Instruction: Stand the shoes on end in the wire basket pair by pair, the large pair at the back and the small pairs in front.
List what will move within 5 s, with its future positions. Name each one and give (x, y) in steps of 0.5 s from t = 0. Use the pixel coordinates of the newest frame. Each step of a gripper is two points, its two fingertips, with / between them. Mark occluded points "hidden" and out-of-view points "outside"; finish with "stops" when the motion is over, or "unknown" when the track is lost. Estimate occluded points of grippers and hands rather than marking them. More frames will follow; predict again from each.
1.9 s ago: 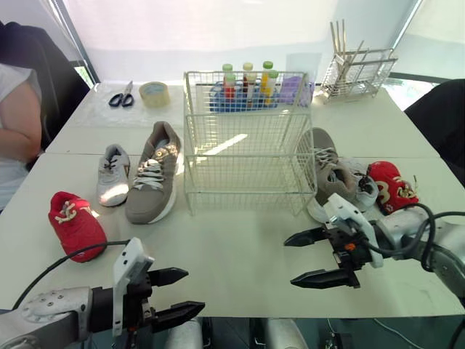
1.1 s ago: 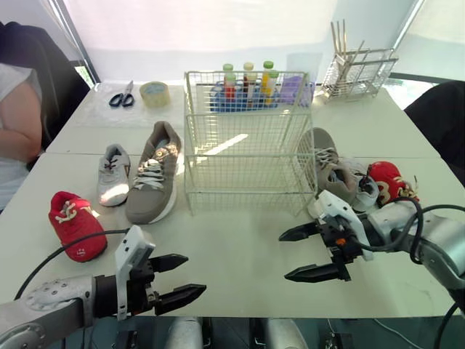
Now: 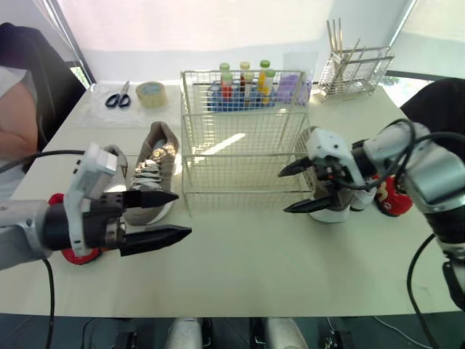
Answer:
white wire basket: (249, 140) (249, 140) (248, 140) (244, 140) (241, 140) (240, 140) (239, 140) (237, 141) stops
left gripper: (179, 196)/(193, 230) (176, 206)/(193, 233) (179, 202)/(195, 228) (180, 203)/(197, 229) (181, 203)/(198, 229) (183, 203)/(199, 228) (184, 202)/(201, 227) (204, 197)/(220, 224) (229, 220)/(242, 252) (228, 236)/(242, 268) (222, 232)/(238, 263)
right gripper: (278, 175)/(283, 210) (268, 188)/(265, 198) (255, 190)/(254, 198) (258, 191)/(255, 201) (264, 182)/(260, 196) (273, 159)/(268, 180) (282, 135)/(277, 164) (331, 138)/(312, 159) (360, 174)/(330, 182) (339, 183)/(324, 187) (330, 179)/(325, 180)

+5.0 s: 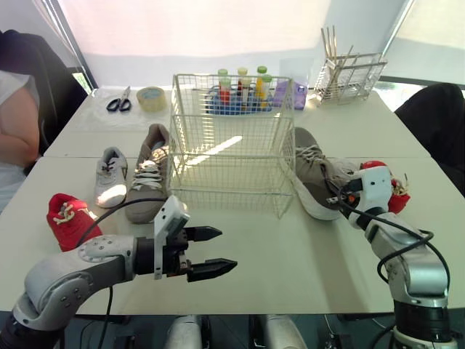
white wire basket: (235, 142) (234, 140) (230, 137) (227, 136) (229, 136) (232, 137) (235, 137) stops
large gray sneaker: (320, 174) (385, 47) (231, 173) (223, 226) (225, 235) (230, 233) (234, 230) (240, 142) (247, 114) (259, 78) (272, 34)
small white shoe with brown laces: (355, 185) (359, 182) (356, 180) (354, 178) (356, 179) (359, 180) (362, 182) stops
small white shoe with white laces: (112, 177) (110, 177) (105, 177) (102, 177) (104, 176) (107, 175) (110, 174) stops
left gripper: (222, 232)/(238, 263) (219, 227)/(232, 255) (158, 253)/(169, 276) (145, 219)/(145, 240) (157, 225)/(158, 242) (175, 240)/(179, 254) (193, 256)/(201, 265) (212, 209)/(220, 208) (219, 190)/(227, 185) (207, 184)/(214, 186) (190, 179)/(196, 189)
right gripper: (330, 179)/(325, 180) (416, 60)/(411, 64) (312, 124)/(317, 142) (290, 169)/(299, 183) (282, 179)/(292, 193) (279, 182)/(288, 195) (275, 185)/(284, 197) (301, 140)/(303, 151) (294, 122)/(286, 132) outside outside

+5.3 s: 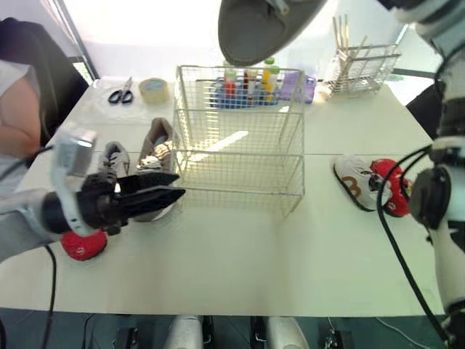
white wire basket: (239, 137) (235, 137) (232, 137) (232, 137) (236, 137) (242, 137) (243, 137) (245, 136) (249, 136) stops
large gray sneaker: (280, 7) (268, 39) (258, 76) (262, 82) (269, 86) (275, 87) (276, 87) (281, 87) (288, 87) (294, 88) (294, 88)
large gray sneaker: (155, 170) (151, 171) (147, 172) (147, 172) (150, 171) (154, 170) (154, 171) (141, 139) (146, 56) (205, 17) (232, 39)
small white shoe with brown laces: (363, 182) (359, 181) (356, 180) (357, 180) (361, 182) (367, 185) (368, 185) (369, 185) (371, 187) stops
small white shoe with white laces: (113, 172) (109, 174) (106, 175) (107, 175) (110, 173) (114, 171) (114, 171) (116, 170) (119, 168) stops
left gripper: (179, 176)/(186, 190) (170, 180)/(178, 193) (164, 183)/(174, 196) (166, 178)/(175, 189) (143, 160)/(150, 166) (124, 141)/(129, 143) (154, 151)/(158, 154) (137, 122)/(139, 128) (104, 75)/(108, 82) outside (216, 4)/(223, 7)
right gripper: outside outside (276, 57)/(262, 79) (308, 26)/(291, 54) (299, 76)/(299, 114) (256, 184)/(278, 232) (258, 185)/(271, 233) (268, 165)/(274, 212) (292, 130)/(288, 173) (325, 105)/(312, 146) (333, 103)/(315, 141)

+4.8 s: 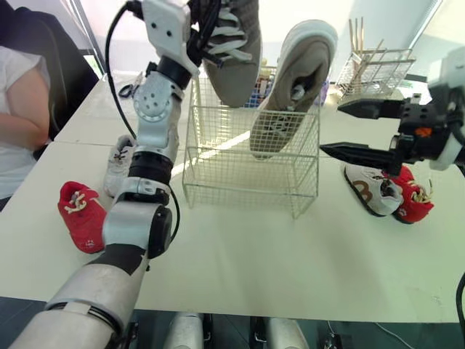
white wire basket: (253, 136) (253, 136) (253, 136) (253, 136) (250, 136) (247, 138) (244, 139) (243, 139) stops
large gray sneaker: (294, 88) (294, 88) (294, 88) (294, 88) (290, 89) (286, 91) (282, 92) (280, 91) stops
large gray sneaker: (234, 36) (230, 44) (231, 53) (228, 68) (225, 80) (222, 87) (218, 89) (216, 89) (213, 89) stops
small white shoe with brown laces: (373, 188) (373, 188) (373, 188) (373, 188) (370, 187) (367, 186) (367, 179) (372, 163) (376, 146) (414, 44) (300, 142)
left gripper: (215, 1)/(222, 4) (217, 7)/(225, 12) (216, 31)/(225, 36) (198, 51)/(227, 72) (177, 64)/(207, 86) (196, 141)/(222, 170) (223, 212)/(244, 248) (220, 214)/(240, 248) (216, 217)/(237, 247) (201, 201)/(215, 227) (177, 178)/(184, 197)
right gripper: (336, 108)/(319, 147) (328, 95)/(310, 133) (326, 97)/(309, 135) (318, 97)/(301, 134) (336, 87)/(314, 116) (381, 124)/(350, 138) (414, 162)/(380, 164) (402, 153)/(379, 157) (390, 145)/(378, 149) (427, 44)/(422, 52) (326, 112)/(331, 134)

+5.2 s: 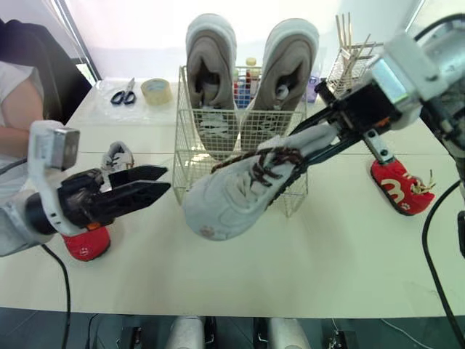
small white shoe with brown laces: (254, 182) (250, 193) (238, 179) (212, 122) (219, 89) (220, 97) (226, 104) (234, 111) (243, 124) (265, 97) (277, 103)
left gripper: (168, 169)/(171, 185) (209, 192)/(216, 213) (208, 205)/(218, 214) (195, 172)/(203, 171) (205, 146)/(211, 144) (208, 150)/(214, 148) (213, 156)/(219, 155) (219, 162)/(225, 160) (223, 170)/(230, 169) (207, 179)/(214, 188) (189, 186)/(197, 201)
right gripper: (286, 140)/(294, 167) (271, 151)/(291, 173) (282, 127)/(293, 153) (312, 72)/(312, 93) (276, 76)/(271, 87) (260, 86)/(256, 96) (266, 77)/(265, 98) (273, 67)/(277, 101) (273, 86)/(277, 105) (288, 64)/(288, 74) (295, 74)/(292, 84)

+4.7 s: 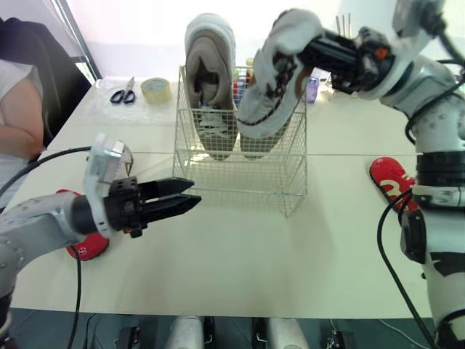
white wire basket: (240, 138) (240, 138) (240, 138) (239, 138) (239, 138) (243, 137) (246, 137) (248, 137) (248, 137) (253, 138) (253, 138)
large gray sneaker: (281, 89) (281, 89) (280, 88) (278, 88) (277, 88) (284, 87) (286, 88) (289, 89) (288, 90) (294, 91) (292, 93)
large gray sneaker: (212, 87) (210, 87) (209, 87) (207, 87) (207, 86) (211, 84) (215, 85) (218, 86) (217, 87) (223, 87) (222, 89)
small white shoe with brown laces: (277, 76) (277, 120) (275, 132) (274, 135) (274, 138) (282, 140) (284, 140) (285, 141) (284, 140) (289, 141) (287, 142)
small white shoe with white laces: (116, 172) (116, 172) (115, 172) (114, 172) (113, 172) (113, 171) (118, 114) (122, 56) (182, 49) (232, 89) (229, 115)
left gripper: (195, 182)/(202, 198) (186, 189)/(194, 203) (153, 173)/(160, 183) (114, 152)/(120, 157) (87, 140)/(92, 140) (107, 161)/(114, 161) (102, 100)/(109, 101) (96, 38)/(105, 40) (164, 42)/(173, 46) (214, 92)/(222, 95) (213, 116)/(222, 119)
right gripper: (299, 42)/(296, 54) (292, 95)/(289, 104) (288, 81)/(287, 106) (286, 49)/(288, 95) (274, 51)/(279, 112) (226, 190)/(236, 239) (247, 157)/(253, 202) (269, 124)/(269, 164) (312, 99)/(305, 138) (318, 124)/(312, 162) (318, 144)/(308, 174)

